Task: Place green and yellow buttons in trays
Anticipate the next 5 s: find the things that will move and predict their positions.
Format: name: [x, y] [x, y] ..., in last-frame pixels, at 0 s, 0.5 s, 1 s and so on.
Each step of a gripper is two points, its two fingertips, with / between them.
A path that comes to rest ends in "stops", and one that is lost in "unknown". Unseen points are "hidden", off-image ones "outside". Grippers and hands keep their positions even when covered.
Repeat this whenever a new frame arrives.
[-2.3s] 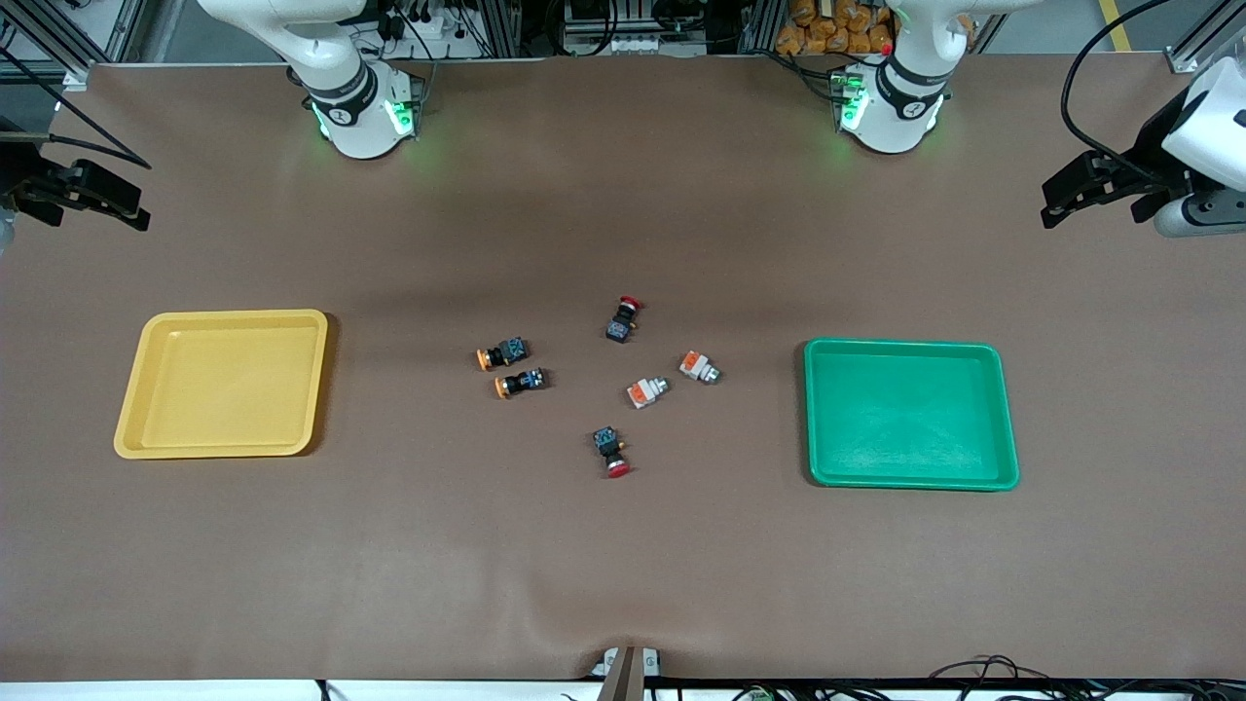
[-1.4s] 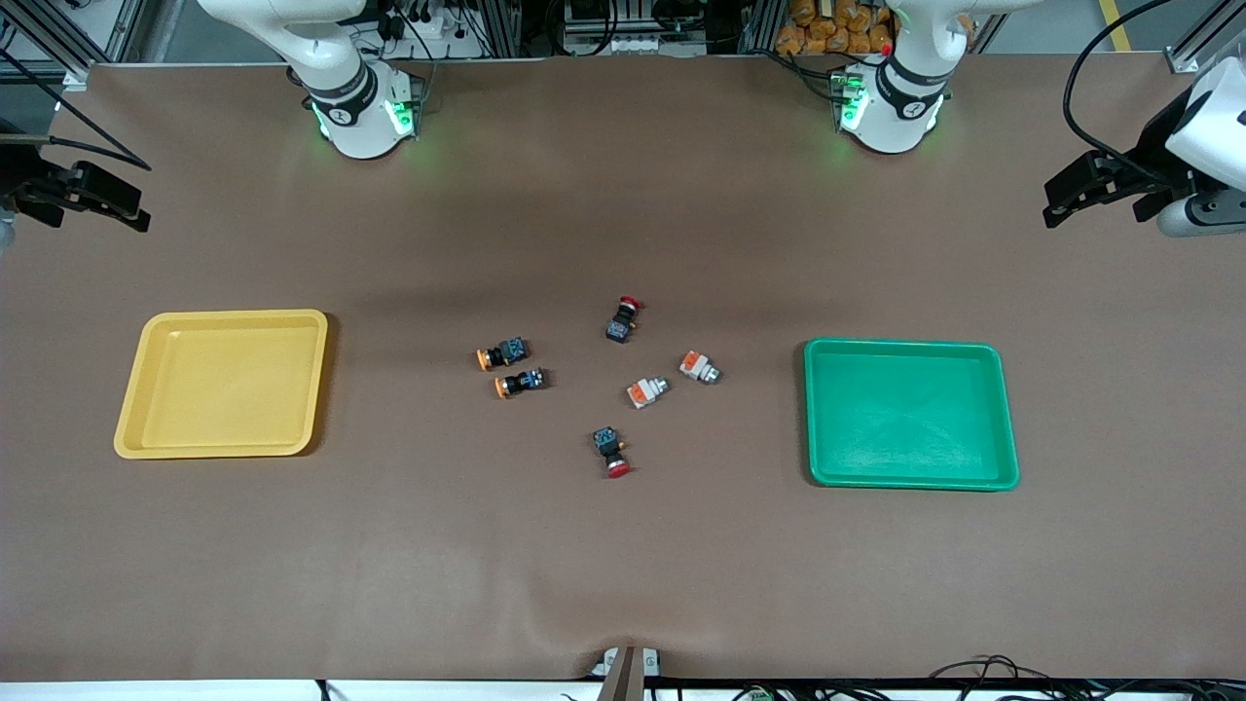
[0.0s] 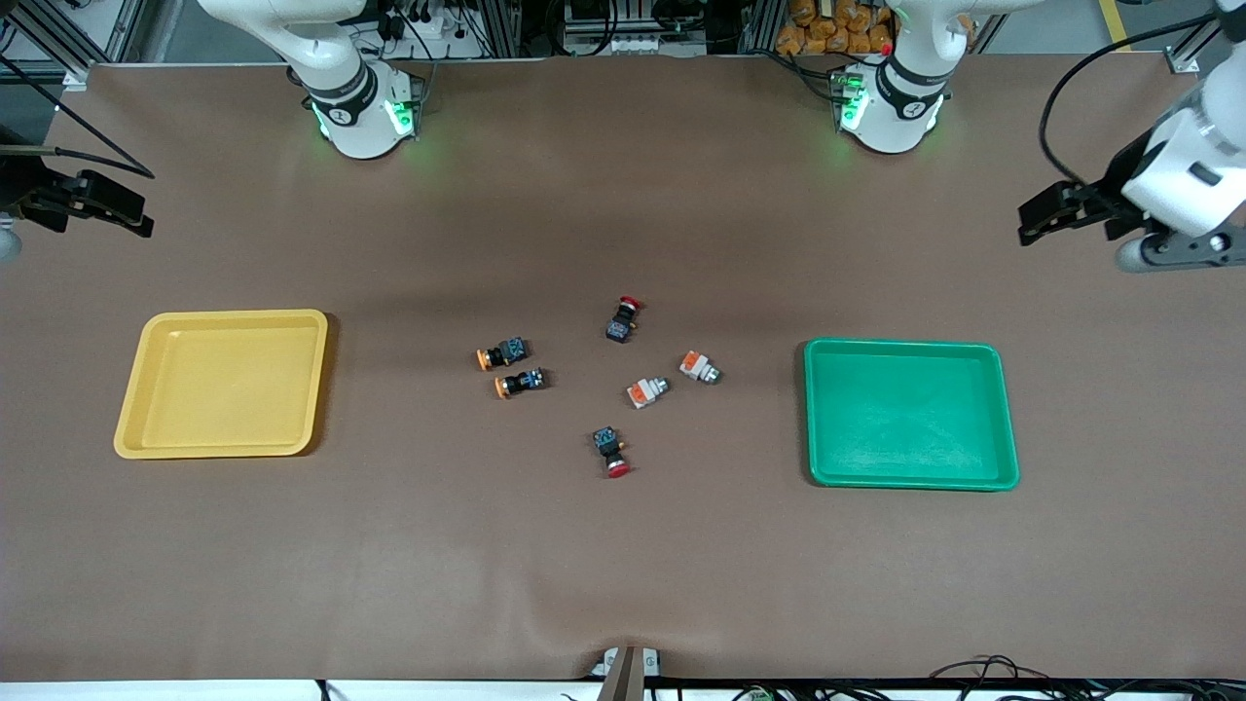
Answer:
white and orange button switch: [699, 366] [699, 366] [699, 366] [699, 366] hidden hidden [695, 370] [750, 400] [874, 423] [991, 421] [991, 419]
yellow-capped black button: [502, 354] [502, 354] [502, 354] [502, 354] [502, 354] [502, 354] [502, 354] [502, 354] [502, 354] [502, 347] [469, 341]
robot's left gripper: [1026, 241]/[1104, 234] [912, 288]/[979, 272] [785, 333]/[836, 307] [716, 362]/[756, 330] [685, 373]/[721, 340] [681, 376]/[716, 343] [693, 374]/[708, 359] [751, 405]/[767, 390] [868, 430]/[886, 414] [975, 422]/[995, 407] [973, 420]/[992, 408]
robot's right gripper: [70, 225]/[148, 229] [79, 233]/[156, 237] [118, 262]/[190, 266] [142, 282]/[211, 286] [233, 310]/[289, 328] [338, 318]/[384, 354] [421, 322]/[454, 361] [452, 333]/[483, 371] [470, 329]/[500, 366] [480, 341]/[496, 360] [453, 340]/[468, 355]

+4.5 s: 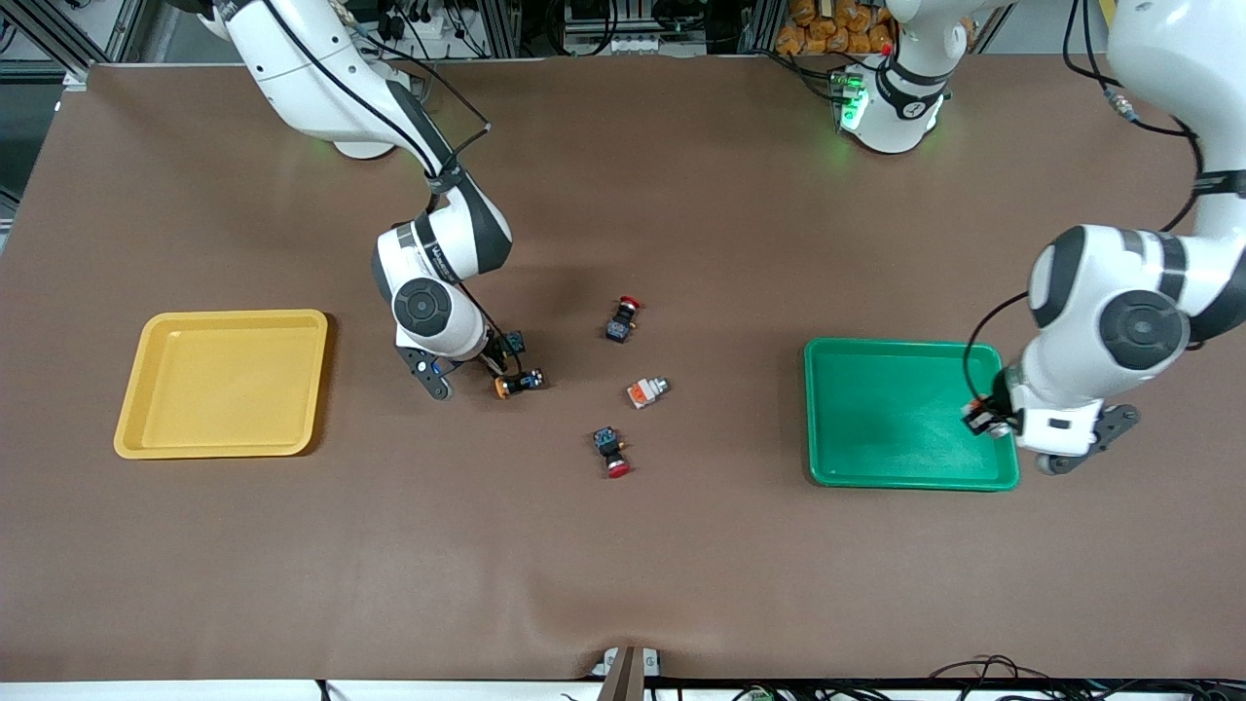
white and orange button switch: [991, 421] [991, 419] hidden hidden hidden [944, 425] stops
yellow-capped black button: [502, 347] [470, 341] [336, 345] [226, 350] [210, 359] [193, 367] hidden hidden hidden hidden hidden
robot's left gripper: [975, 422]/[995, 407] [973, 420]/[992, 408] [947, 436]/[978, 415] [865, 437]/[907, 406] [716, 414]/[760, 383] [653, 419]/[696, 389] [635, 404]/[678, 378] [625, 402]/[668, 377] [626, 407]/[669, 382] [633, 409]/[672, 386] [639, 413]/[668, 396]
robot's right gripper: [480, 341]/[496, 360] [453, 340]/[468, 355] [312, 356]/[333, 367] [196, 366]/[217, 369] [168, 387]/[194, 387] [174, 373]/[213, 378] [231, 341]/[272, 356] [305, 329]/[349, 354] [362, 329]/[402, 363] [435, 352]/[465, 392] [501, 363]/[524, 403]

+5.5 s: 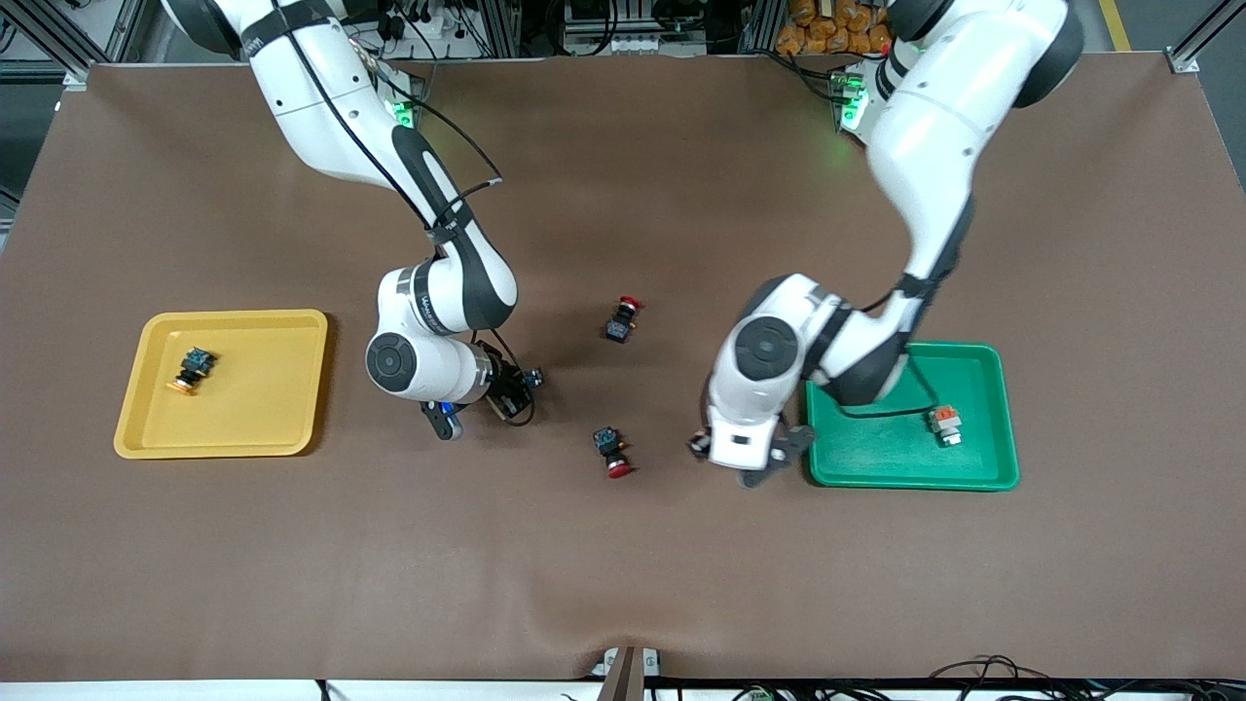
white and orange button switch: [707, 446] [758, 443] [810, 439] [859, 436] stops
yellow-capped black button: [520, 384] [428, 375] [336, 366] [249, 359] [252, 369] hidden hidden [253, 374] stops
robot's left gripper: [706, 452]/[735, 431] [816, 457]/[843, 431] [857, 450]/[881, 423] [870, 454]/[909, 418] [959, 437]/[1018, 408] [1020, 391]/[1095, 367] [1068, 343]/[1144, 323] [1092, 323]/[1172, 309] [1059, 289]/[1143, 277] [1057, 254]/[1141, 242] [1062, 234]/[1147, 222]
robot's right gripper: [514, 370]/[529, 393] [458, 354]/[470, 367] [314, 351]/[330, 358] [244, 359]/[260, 363] [238, 363]/[273, 367] [281, 362]/[328, 369] [264, 332]/[322, 348] [132, 241]/[207, 252] [85, 218]/[166, 225] [110, 221]/[189, 227] [108, 210]/[187, 214]

